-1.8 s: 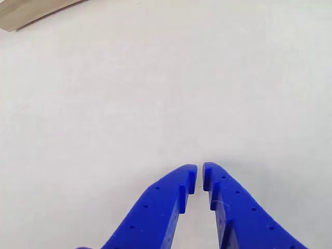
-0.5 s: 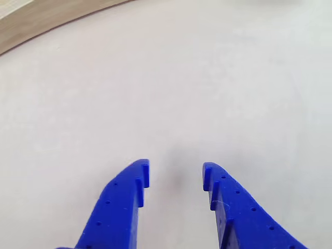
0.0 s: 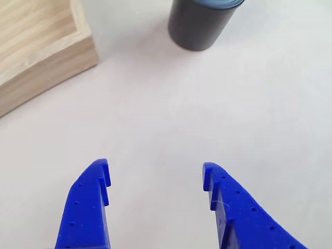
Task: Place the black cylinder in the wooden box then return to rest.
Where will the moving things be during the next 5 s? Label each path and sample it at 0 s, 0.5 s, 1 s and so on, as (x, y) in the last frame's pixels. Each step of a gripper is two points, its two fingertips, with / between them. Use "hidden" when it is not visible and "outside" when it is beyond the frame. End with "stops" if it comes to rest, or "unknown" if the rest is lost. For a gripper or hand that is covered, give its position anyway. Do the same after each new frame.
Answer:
black cylinder: (203, 19) (148, 83) (147, 114) (155, 135) (151, 152) (148, 159) (150, 164) (154, 170) (157, 176) stops

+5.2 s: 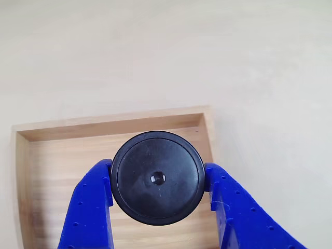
black cylinder: (158, 178) (158, 178) (158, 178) (158, 178) (158, 178) (158, 178) (155, 178) (146, 175) (151, 152) (162, 101) (163, 51)
blue gripper: (108, 161)/(208, 165) (108, 161)/(208, 165) (108, 161)/(208, 165) (108, 161)/(208, 165) (108, 161)/(208, 165) (108, 161)/(208, 165) (102, 161)/(208, 165) (93, 162)/(207, 165) (93, 162)/(207, 165) (109, 162)/(207, 165) (151, 164)/(207, 165)

